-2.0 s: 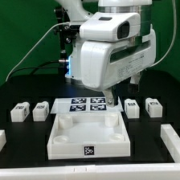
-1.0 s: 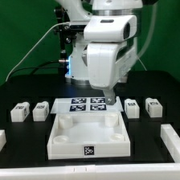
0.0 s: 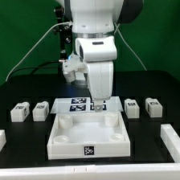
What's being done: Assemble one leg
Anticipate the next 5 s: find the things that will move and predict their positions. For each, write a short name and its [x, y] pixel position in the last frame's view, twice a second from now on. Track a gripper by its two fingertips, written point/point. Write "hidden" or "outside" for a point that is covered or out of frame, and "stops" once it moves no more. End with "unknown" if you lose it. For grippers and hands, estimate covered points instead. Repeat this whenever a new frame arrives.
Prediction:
white square tabletop: [89, 135] [89, 135] [90, 136] [94, 137] [95, 140] [117, 146] [131, 148] stops
gripper: [97, 110]/[93, 100] [89, 127]/[86, 115] [88, 124]/[87, 118] [87, 122]/[87, 121] [87, 122]/[87, 121] [108, 127]/[108, 126] [123, 129]/[123, 127] [122, 132]/[121, 130] [124, 139]/[119, 124] [123, 139]/[119, 124] [126, 124]/[126, 110]

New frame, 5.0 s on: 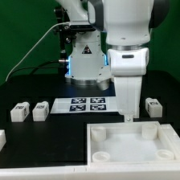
gripper: [126, 124]/[126, 110] [145, 105]/[162, 96] [146, 103]/[174, 100] [150, 101]/[177, 98] [148, 98]/[174, 96] [151, 103]/[176, 101] [152, 103]/[176, 101] [152, 102]/[176, 101] [147, 105]/[171, 102] [146, 107]/[170, 104] [153, 106]/[163, 105]

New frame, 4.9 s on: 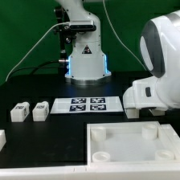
white table leg with tags: [155, 106] [155, 106] [156, 98] [155, 88] [157, 89] [160, 93] [161, 96] [165, 105] [168, 112] [168, 117] [165, 127]
gripper: [152, 106]/[163, 105] [153, 106]/[163, 105] [153, 100]/[164, 98] [150, 84]/[163, 82] [153, 76]/[168, 73] [151, 81]/[166, 78] [152, 83]/[167, 81] [154, 93]/[170, 90] [157, 99]/[173, 96] [159, 106]/[176, 103] [152, 114]/[169, 111]

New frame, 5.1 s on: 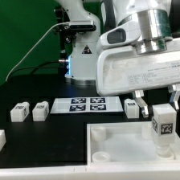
white table leg with tags: [164, 129] [165, 135] [165, 136] [165, 136] [165, 136] [165, 136] [165, 136] [165, 136] [164, 136] [166, 138] [167, 138]
gripper: [152, 115]/[169, 113] [154, 122]/[170, 120] [155, 123]/[171, 120] [145, 124]/[178, 119] [144, 124]/[178, 119] [142, 117]/[178, 111] [142, 121]/[178, 115] [144, 129]/outside [154, 127]/[171, 126] [161, 124]/[176, 131] [169, 125]/[174, 134]

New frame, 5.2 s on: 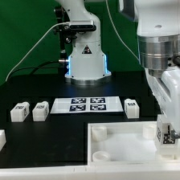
gripper: [169, 126]/[174, 134] [156, 126]/outside [149, 131]/outside [157, 131]/outside [158, 130]/[173, 136] [166, 128]/[167, 137] [161, 126]/[174, 140] [147, 129]/outside [150, 131]/outside [161, 130]/[169, 138] [166, 129]/[166, 136]

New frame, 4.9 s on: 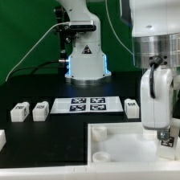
white table leg with tags: [169, 141] [166, 140] [166, 140] [167, 140] [167, 141] [166, 141] [165, 141] [165, 141] [164, 141] [165, 142] [167, 142]
gripper: [166, 130]/[164, 137] [158, 127]/outside [147, 131]/outside [158, 130]/[178, 135] [161, 130]/[168, 137] [166, 130]/[168, 137] [151, 129]/outside [141, 134]/outside [149, 134]/[173, 137] [156, 133]/[168, 139] [164, 131]/[162, 137]

